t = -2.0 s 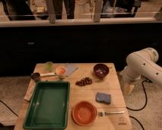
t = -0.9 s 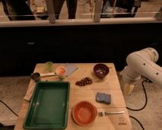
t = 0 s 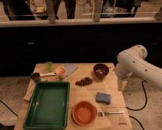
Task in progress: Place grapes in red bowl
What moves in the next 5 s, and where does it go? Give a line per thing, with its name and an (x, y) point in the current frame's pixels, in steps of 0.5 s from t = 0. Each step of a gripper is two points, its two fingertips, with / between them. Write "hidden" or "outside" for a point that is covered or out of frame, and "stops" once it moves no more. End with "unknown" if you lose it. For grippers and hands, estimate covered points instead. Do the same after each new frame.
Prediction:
robot's right gripper: (120, 90)/(114, 73) (114, 88)/(108, 71) (109, 86)/(102, 70) (107, 85)/(99, 69) (104, 84)/(95, 69) (102, 84)/(93, 70) (99, 85)/(91, 71) (98, 86)/(89, 72) (96, 87)/(88, 73) (95, 87)/(88, 74) (95, 88)/(87, 75)

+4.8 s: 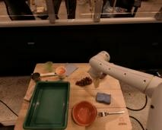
robot's right gripper: (95, 88)/(88, 74) (95, 88)/(87, 75) (94, 89)/(87, 76) (95, 89)/(87, 77) (96, 90)/(88, 77) (96, 90)/(88, 77) (95, 88)/(89, 79) (94, 88)/(90, 80) (93, 84)/(92, 83) (93, 81)/(93, 81) (94, 88)/(90, 80)

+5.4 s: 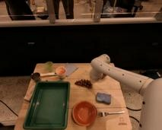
robot's right gripper: (95, 90)/(88, 77) (94, 86)/(89, 79) (94, 89)/(89, 81) (94, 86)/(90, 79) (95, 91)/(88, 79) (96, 90)/(87, 78) (96, 91)/(87, 79) stops

